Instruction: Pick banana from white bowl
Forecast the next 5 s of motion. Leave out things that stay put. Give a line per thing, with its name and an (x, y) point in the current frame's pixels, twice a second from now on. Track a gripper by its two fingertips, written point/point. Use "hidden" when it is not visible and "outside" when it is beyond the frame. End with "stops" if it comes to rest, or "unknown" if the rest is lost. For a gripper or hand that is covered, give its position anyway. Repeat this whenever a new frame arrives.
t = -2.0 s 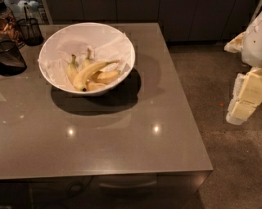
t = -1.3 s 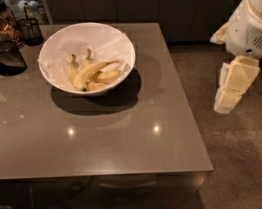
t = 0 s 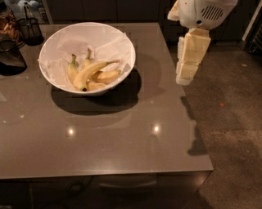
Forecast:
robot gripper: (183, 83)/(168, 18) (154, 67)/(138, 7) (137, 59)/(120, 4) (125, 53)/(108, 2) (113, 47)/(97, 0) (104, 53)/(88, 13) (95, 58)/(79, 26) (93, 66)/(79, 40) (93, 72)/(79, 49) (93, 78)/(79, 55) (95, 82)/(80, 61)

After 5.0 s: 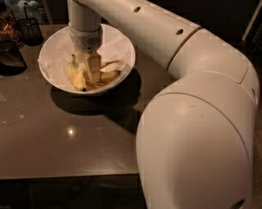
long yellow banana: (91, 72) (91, 72) (91, 72) (92, 72) (92, 71) (94, 68) (94, 66) (93, 65) (90, 62) (87, 60) (84, 62)
robot gripper: (95, 82)/(80, 61) (96, 81)/(82, 64) (94, 77)/(85, 67) (96, 75)/(88, 66) (96, 74)/(89, 65) (99, 71)/(91, 61) (99, 68)/(91, 59) (98, 68)/(90, 58) (96, 65)/(88, 54) (93, 63)/(85, 51) (90, 65)/(82, 53)

